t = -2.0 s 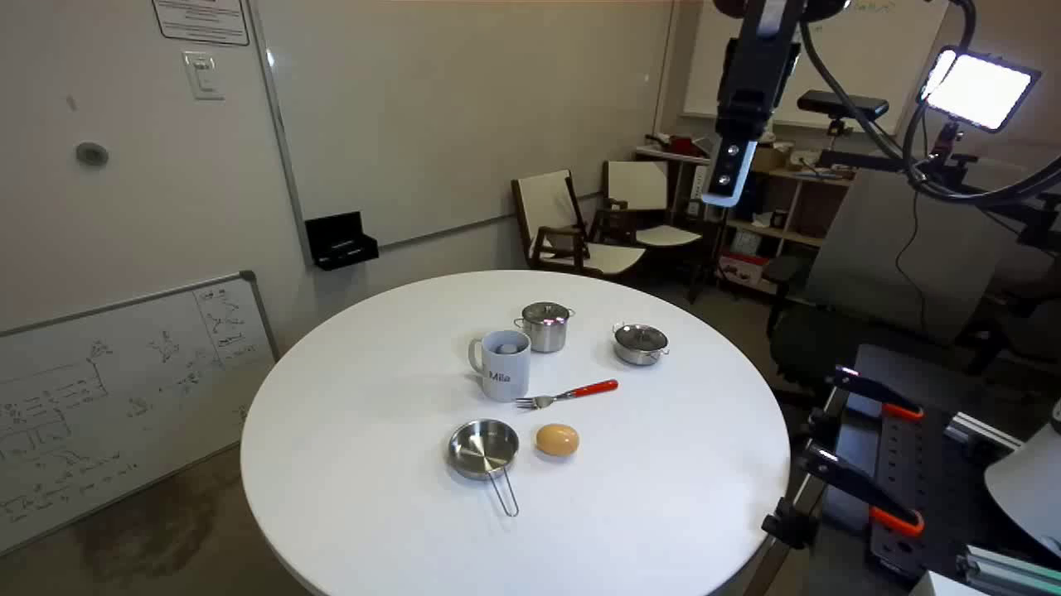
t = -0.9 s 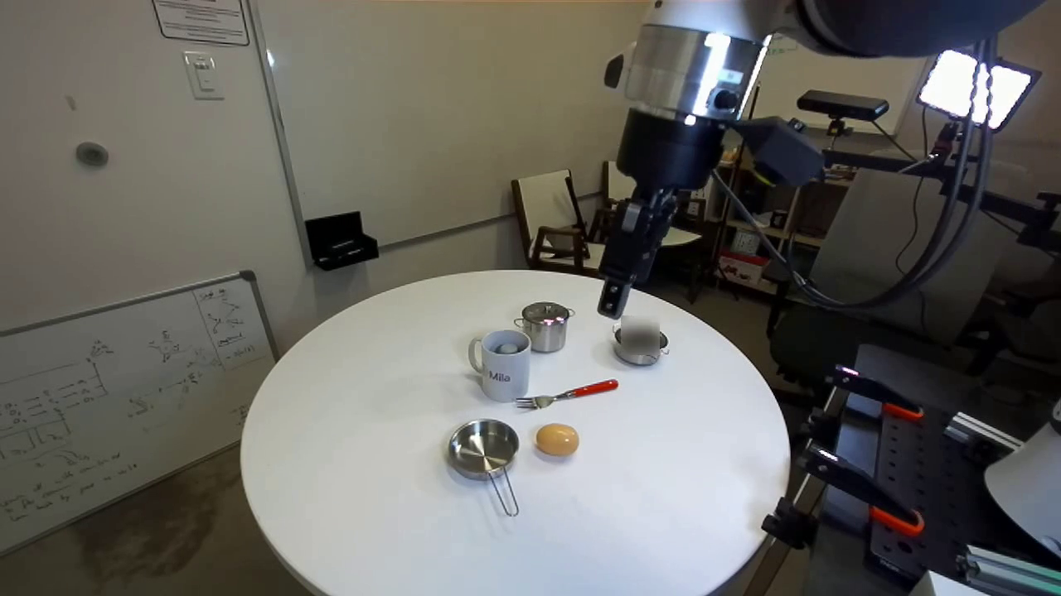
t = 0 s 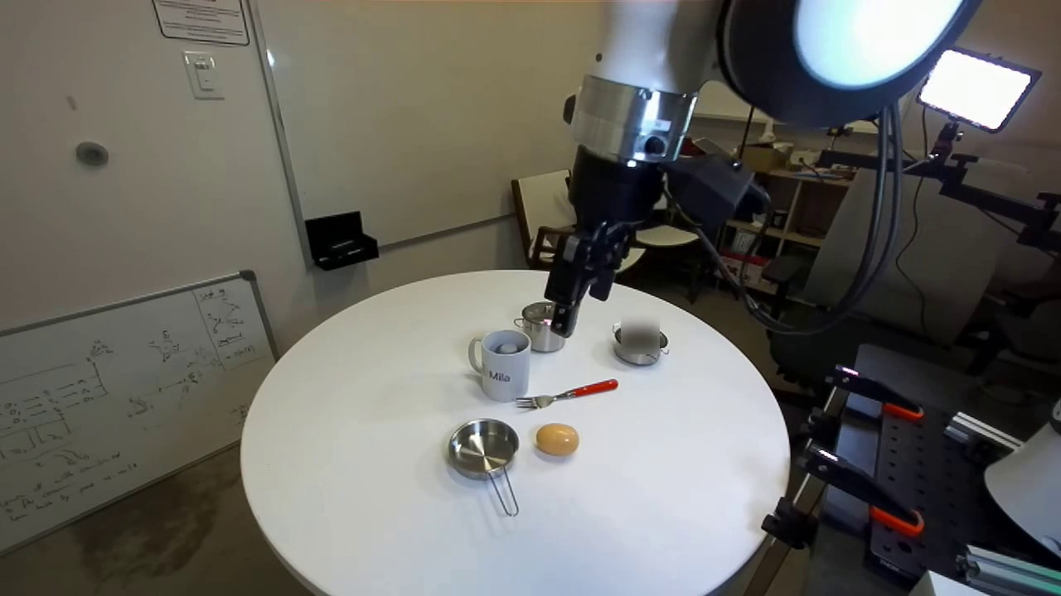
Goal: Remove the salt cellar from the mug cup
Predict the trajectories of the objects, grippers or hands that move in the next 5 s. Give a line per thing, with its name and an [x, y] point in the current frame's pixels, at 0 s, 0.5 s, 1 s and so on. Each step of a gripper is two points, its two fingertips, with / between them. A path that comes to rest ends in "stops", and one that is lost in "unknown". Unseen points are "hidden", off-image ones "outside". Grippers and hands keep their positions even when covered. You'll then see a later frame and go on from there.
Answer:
gripper: [593, 298]/[558, 332] [559, 314]/[522, 347] [561, 322]/[523, 355] [557, 336]/[512, 362] [532, 324]/[485, 346] [532, 327]/[482, 341] [527, 315]/[481, 325] [527, 321]/[487, 330] [527, 329]/[490, 338] [521, 331]/[488, 339] [520, 338]/[494, 343]

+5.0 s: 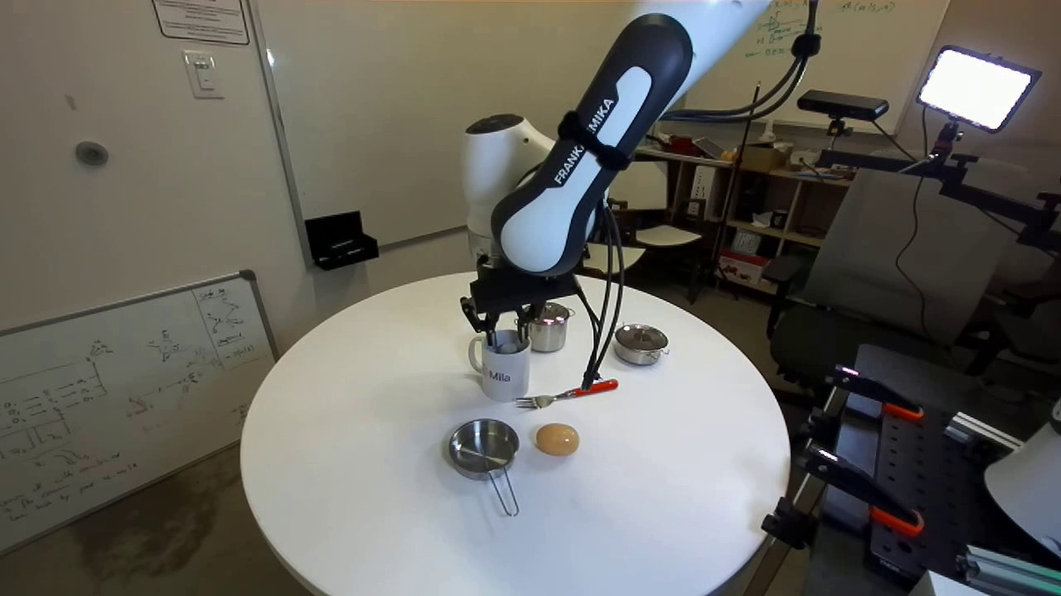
grey salt cellar: [507, 366] [507, 366] [507, 366] [507, 366] [507, 366] [506, 364] [504, 355] [506, 339] [514, 313] [553, 302] [593, 315]
gripper: [520, 338]/[494, 343] [520, 343]/[497, 348] [518, 347]/[495, 352] [520, 348]/[496, 354] [518, 347]/[495, 353] [512, 347]/[495, 351] [510, 340]/[493, 344] [512, 321]/[494, 326] [520, 294]/[502, 298] [565, 274]/[547, 277] [606, 296]/[587, 296]

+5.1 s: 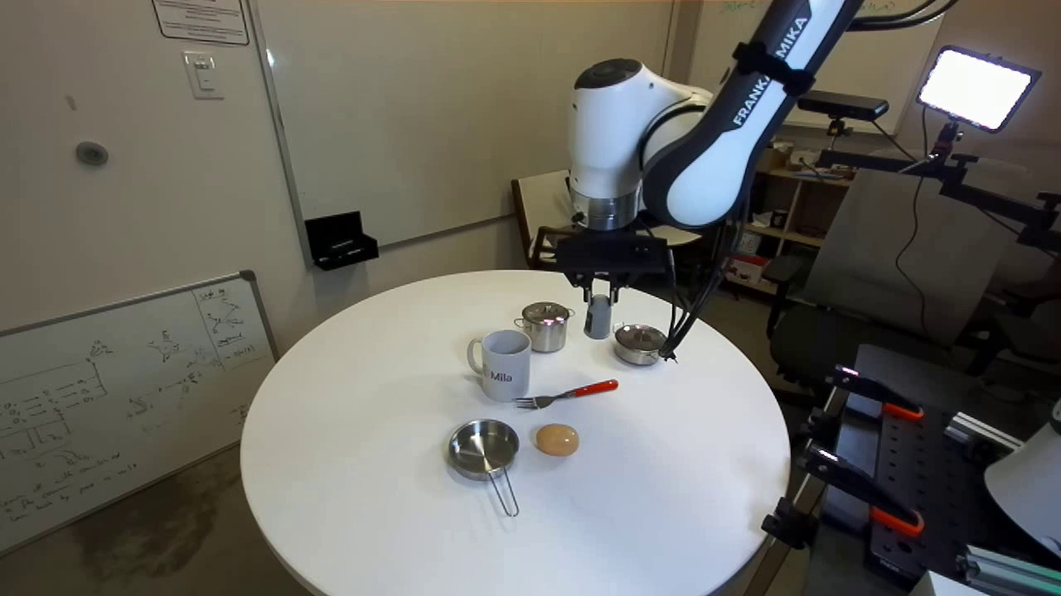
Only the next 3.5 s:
grey salt cellar: [599, 316] [600, 330] [592, 338] [589, 342] [597, 351] [590, 355] stops
gripper: [607, 300]/[589, 300] [611, 315]/[592, 314] [602, 324]/[584, 324] [597, 326]/[579, 326] [604, 336]/[587, 337] [597, 340]/[580, 341] [601, 343]/[575, 344] [611, 335]/[564, 335]

